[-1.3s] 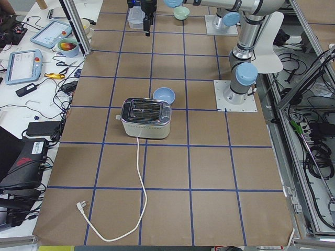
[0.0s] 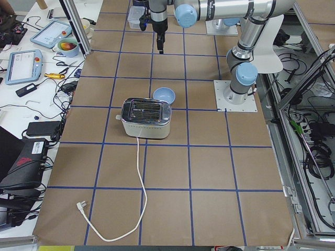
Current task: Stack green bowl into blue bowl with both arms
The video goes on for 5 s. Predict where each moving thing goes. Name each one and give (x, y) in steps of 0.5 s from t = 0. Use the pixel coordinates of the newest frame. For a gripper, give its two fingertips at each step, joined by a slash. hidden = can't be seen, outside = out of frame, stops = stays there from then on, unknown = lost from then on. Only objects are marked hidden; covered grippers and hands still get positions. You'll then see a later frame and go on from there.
blue bowl: (164, 96) (164, 96) (164, 97) (161, 94) (159, 78) (160, 52) (160, 49) stops
left gripper: (161, 54)/(161, 51) (163, 79)/(163, 76) (165, 91)/(165, 88) (163, 88)/(163, 86) (160, 72)/(160, 70) (159, 45)/(159, 43) (157, 43)/(157, 41) (152, 46)/(153, 44) (149, 49)/(150, 46) (152, 43)/(152, 41) (154, 38)/(154, 35)

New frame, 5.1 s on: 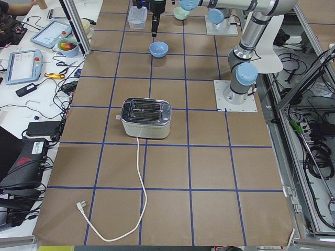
green bowl: (181, 13) (182, 13) (182, 13) (179, 17) (171, 24) (163, 32) (158, 39) (159, 45) stops
right gripper: outside outside outside (179, 12)/(179, 10) (172, 19)/(172, 17) (164, 26)/(164, 25) (159, 32)/(159, 30) (158, 36)/(158, 33) outside outside outside

